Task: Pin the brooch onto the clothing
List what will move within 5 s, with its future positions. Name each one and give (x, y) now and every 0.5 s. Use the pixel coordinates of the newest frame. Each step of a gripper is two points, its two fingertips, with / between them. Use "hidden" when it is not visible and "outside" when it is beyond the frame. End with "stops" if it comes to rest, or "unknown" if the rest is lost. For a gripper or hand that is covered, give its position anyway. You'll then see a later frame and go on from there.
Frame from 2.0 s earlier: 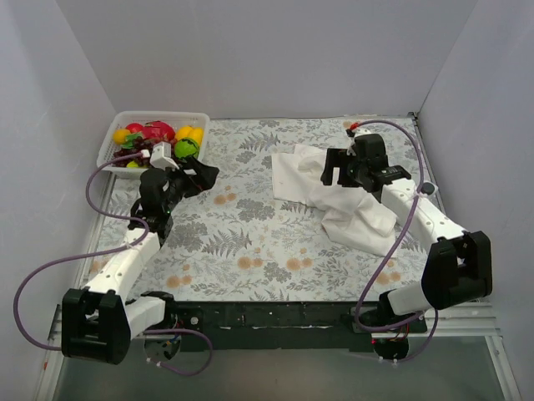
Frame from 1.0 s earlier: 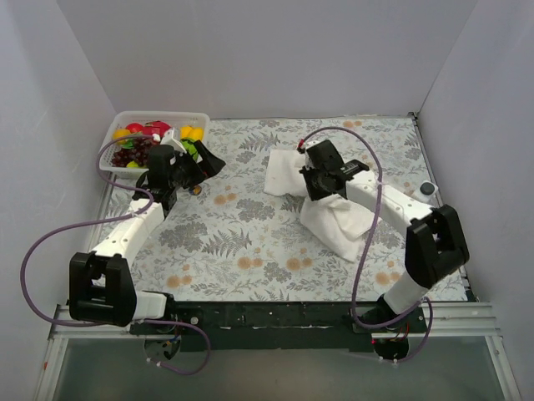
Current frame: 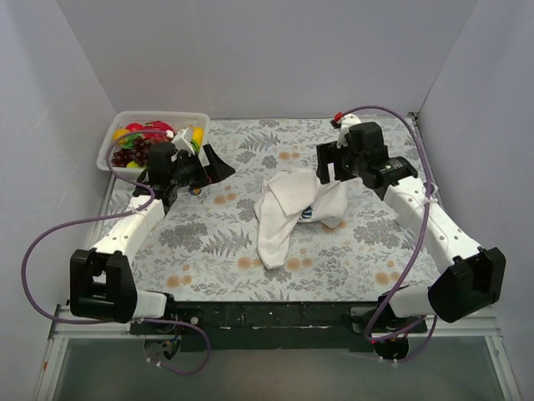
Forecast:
white T-shirt with daisy print: (294, 209) (294, 209) (295, 209) (296, 209) (297, 209) (294, 210) (294, 209) (294, 209) (296, 193) (299, 163) (303, 127)
robot's left gripper: (215, 176)/(234, 170) (221, 185)/(239, 176) (223, 186)/(240, 177) (223, 189)/(240, 179) (229, 197)/(246, 187) (249, 243)/(267, 231) (257, 267)/(274, 255) (270, 264)/(272, 263) (280, 214)/(281, 213) (255, 105)/(256, 105) (229, 52)/(230, 52)
robot's right gripper: (316, 174)/(341, 166) (289, 203)/(307, 191) (277, 211)/(291, 200) (287, 217)/(294, 211) (288, 195)/(288, 195) (296, 172)/(296, 172) (307, 172)/(307, 172) (308, 173)/(308, 173) (310, 165)/(310, 165) (320, 98)/(320, 98) (393, 47)/(393, 47)

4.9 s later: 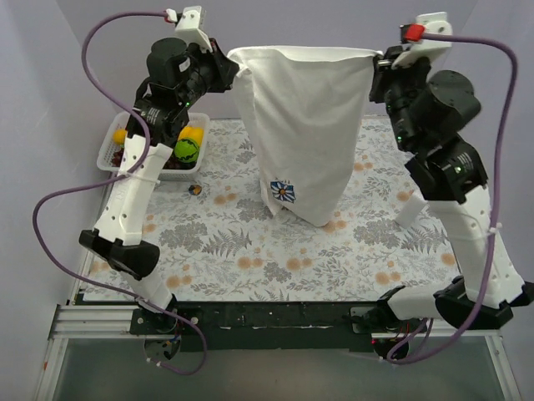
white T-shirt with daisy print: (304, 127) (300, 126) (297, 130) (288, 143) (292, 84) (291, 107) (289, 120) (286, 123) (300, 61) (295, 110) (289, 166)
robot's left gripper: (236, 64)/(237, 64) (217, 37)/(219, 37) (211, 26)/(213, 27) (210, 44)/(211, 44) (182, 1)/(183, 1) outside/(169, 1) (166, 5)/(167, 6) (191, 18)/(192, 18) outside (164, 10)/(164, 10) (165, 29)/(165, 29)
robot's right gripper: (377, 54)/(377, 54) (393, 51)/(393, 51) (411, 45)/(411, 45) (380, 51)/(380, 51) (409, 20)/(409, 20) (435, 18)/(435, 18) (437, 25)/(437, 25) (388, 26)/(388, 26) (425, 1)/(425, 1) (451, 39)/(451, 39) (478, 76)/(478, 76)

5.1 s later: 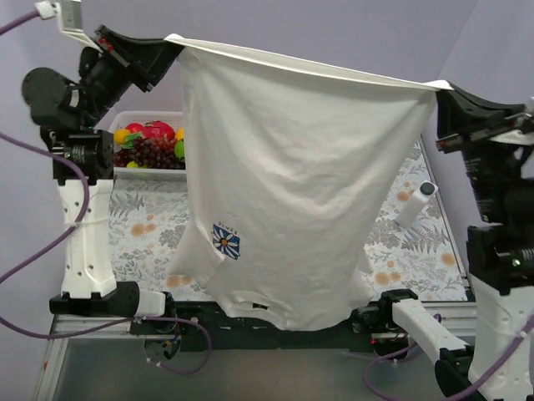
white T-shirt with daisy print: (288, 182) (284, 205) (304, 120) (303, 133) (301, 185) (293, 209) (291, 212) (291, 213) (291, 217) stops
robot's left gripper: (180, 39)/(181, 39) (211, 105)/(211, 105) (193, 33)/(194, 33) (171, 24)/(172, 25) (180, 54)/(181, 54) (217, 105)/(217, 105) (222, 114)/(222, 113) (225, 116)/(226, 116) (216, 116)/(232, 107) (213, 119)/(235, 113) (220, 209)/(240, 200)
robot's right gripper: (440, 79)/(440, 79) (372, 120)/(372, 120) (421, 42)/(421, 42) (462, 55)/(462, 55) (469, 70)/(469, 70) (371, 118)/(371, 118) (360, 119)/(360, 119) (347, 117)/(347, 117) (339, 103)/(362, 104) (328, 124)/(351, 124) (290, 202)/(310, 198)

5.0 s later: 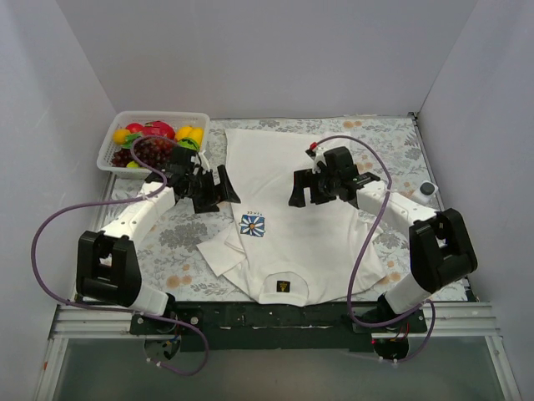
robot's left gripper: (220, 209)/(240, 201) (222, 234)/(233, 229) (226, 239)/(233, 235) (223, 241)/(231, 238) (231, 239)/(233, 238) (213, 226)/(214, 225) (174, 222)/(175, 222) (157, 222)/(183, 211) (208, 208)/(209, 208) (225, 246)/(226, 245) (221, 262)/(222, 262)
robot's right gripper: (290, 202)/(310, 198) (292, 221)/(312, 218) (292, 222)/(311, 219) (292, 222)/(311, 219) (292, 222)/(311, 219) (292, 222)/(311, 219) (292, 222)/(311, 219) (293, 222)/(312, 218) (285, 220)/(304, 214) (287, 227)/(306, 221) (290, 229)/(310, 224)

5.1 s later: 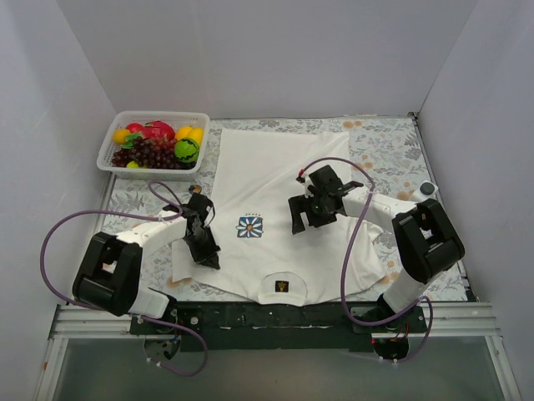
robot's left gripper: (217, 268)/(218, 267) (218, 272)/(219, 272) (216, 233)/(222, 232) (208, 190)/(217, 187) (196, 192)/(197, 191) (192, 191)/(193, 190) (187, 188)/(187, 188) (181, 188)/(181, 188) (191, 197)/(191, 196) (186, 193)/(186, 193) (186, 186)/(187, 185)
robot's right gripper: (293, 232)/(314, 226) (296, 229)/(318, 222) (291, 218)/(312, 212) (286, 211)/(306, 204) (275, 201)/(293, 194) (260, 194)/(274, 187) (222, 173)/(222, 173) (207, 175)/(207, 175) (204, 182)/(204, 182) (202, 184)/(202, 184) (200, 185)/(200, 185)

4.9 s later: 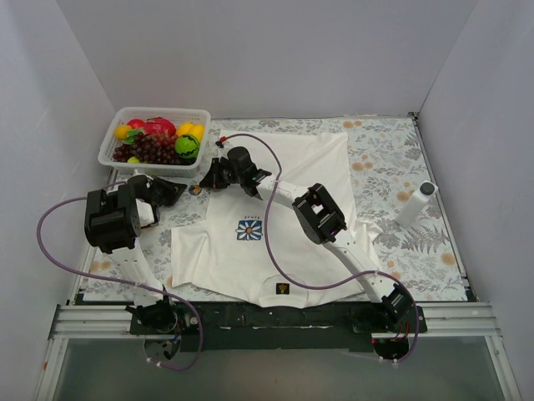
small round brooch: (195, 190) (200, 197) (200, 208) (200, 208) (200, 208) (201, 208) (201, 208) (200, 204) (192, 184) (193, 155) (218, 166)
robot's left gripper: (185, 186)/(186, 185) (194, 191)/(194, 190) (192, 202)/(192, 201) (187, 202)/(194, 190) (191, 213)/(197, 202) (193, 211)/(197, 204) (195, 209)/(198, 204) (198, 204)/(198, 203) (187, 181)/(187, 180) (188, 147)/(189, 147) (220, 166)/(220, 167)
robot's right gripper: (201, 184)/(201, 184) (200, 190)/(200, 190) (203, 201)/(203, 201) (202, 193)/(204, 192) (208, 203)/(211, 202) (205, 201)/(206, 201) (205, 205)/(206, 205) (204, 205)/(205, 205) (204, 184)/(207, 183) (217, 143)/(225, 136) (231, 154)/(237, 147)

